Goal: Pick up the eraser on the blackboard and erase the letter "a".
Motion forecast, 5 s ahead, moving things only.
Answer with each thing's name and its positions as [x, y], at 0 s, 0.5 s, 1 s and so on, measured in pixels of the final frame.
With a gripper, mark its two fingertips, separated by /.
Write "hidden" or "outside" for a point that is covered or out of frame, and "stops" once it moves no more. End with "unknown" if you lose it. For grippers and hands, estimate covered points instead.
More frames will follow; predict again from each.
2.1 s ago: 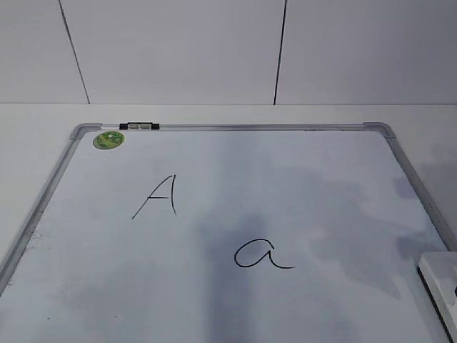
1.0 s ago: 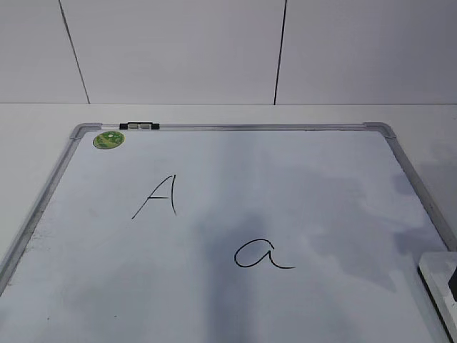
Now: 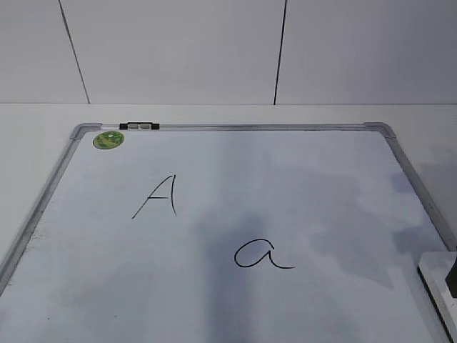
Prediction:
white eraser with black felt: [456, 303] [456, 303] [456, 303] [456, 303] [456, 303] [456, 303] [456, 303] [456, 295] [456, 273] [456, 263] [456, 257]
right gripper: [453, 296]/[456, 287] [450, 305]/[456, 296] [447, 303]/[456, 294] [443, 311]/[456, 300] [440, 312]/[456, 300] [440, 312]/[456, 300] [440, 312]/[456, 300] [441, 304]/[456, 293] [445, 281]/[456, 271] [452, 275]/[456, 265] [456, 271]/[456, 261]

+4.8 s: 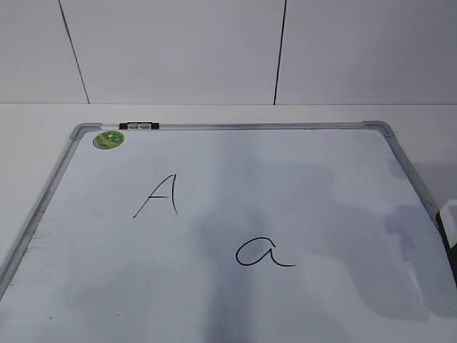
left gripper: outside outside outside outside [20, 190]/[0, 191] [25, 199]/[5, 201] [31, 211]/[13, 213] [35, 216]/[17, 218] [37, 219]/[19, 222] [36, 220]/[26, 222] [36, 220]/[26, 222]
right gripper: [456, 271]/[456, 261] [456, 271]/[456, 261] [456, 272]/[456, 262] [456, 272]/[456, 262] [456, 272]/[456, 262] [456, 273]/[456, 263] [456, 273]/[456, 263] [456, 273]/[456, 263] [456, 273]/[456, 263] [456, 273]/[456, 263] [444, 269]/[456, 259]

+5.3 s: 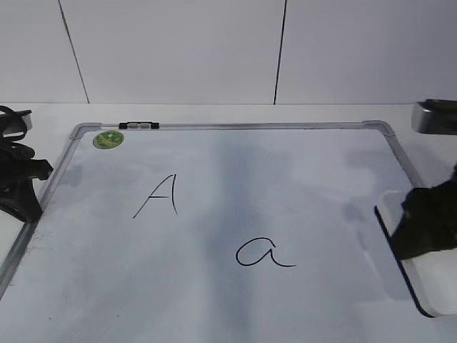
white eraser with black felt: [421, 252] [331, 241] [299, 238] [268, 258] [248, 269] [291, 232] [339, 201] [409, 192] [428, 189] [418, 196] [418, 196]
right gripper: [400, 258]/[453, 245] [308, 248]/[358, 230] [275, 247]/[323, 227] [245, 271]/[291, 244] [225, 283]/[271, 252] [269, 243]/[315, 221] [313, 207]/[364, 187] [381, 196]/[437, 184] [399, 191]/[456, 185] [391, 197]/[446, 192] [391, 197]/[446, 192]

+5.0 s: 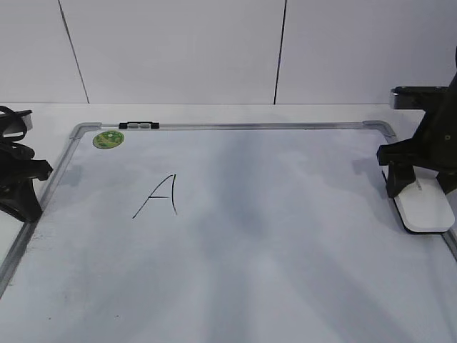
white eraser with black felt: [418, 196] [415, 196] [412, 196] stops
right gripper: [391, 197]/[446, 192] [389, 194]/[442, 191] [400, 188]/[445, 186] [420, 181]/[453, 178] outside outside outside outside outside outside outside

